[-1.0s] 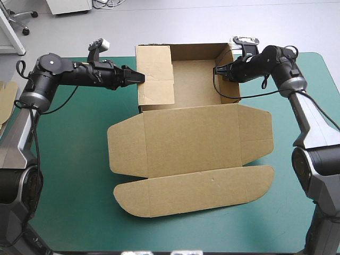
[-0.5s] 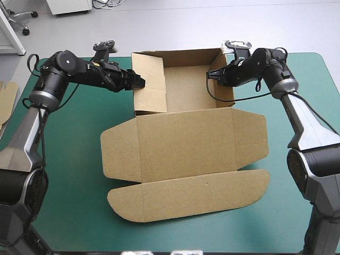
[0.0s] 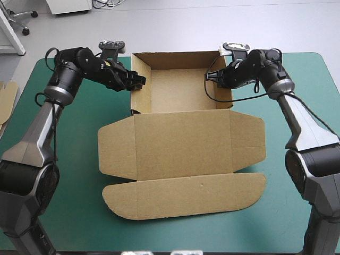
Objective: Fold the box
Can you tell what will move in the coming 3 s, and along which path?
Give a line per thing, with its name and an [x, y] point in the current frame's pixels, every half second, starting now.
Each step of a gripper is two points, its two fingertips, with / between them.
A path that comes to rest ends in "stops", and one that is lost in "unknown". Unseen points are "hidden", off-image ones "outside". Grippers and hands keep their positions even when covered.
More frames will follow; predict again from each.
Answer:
brown cardboard box: [182, 140] [184, 144] [179, 150] [180, 155] [180, 156] [176, 157] [175, 157]
left gripper: [146, 79]/[144, 83] [157, 93]/[155, 97] [158, 96]/[156, 100] [160, 100]/[158, 104] [160, 100]/[159, 105] [157, 101]/[155, 105] [152, 94]/[150, 98]
right gripper: [206, 75]/[206, 79] [203, 79]/[203, 83] [202, 87]/[202, 91] [200, 96]/[200, 100] [199, 99]/[199, 102] [199, 95]/[200, 100] [203, 87]/[204, 91]

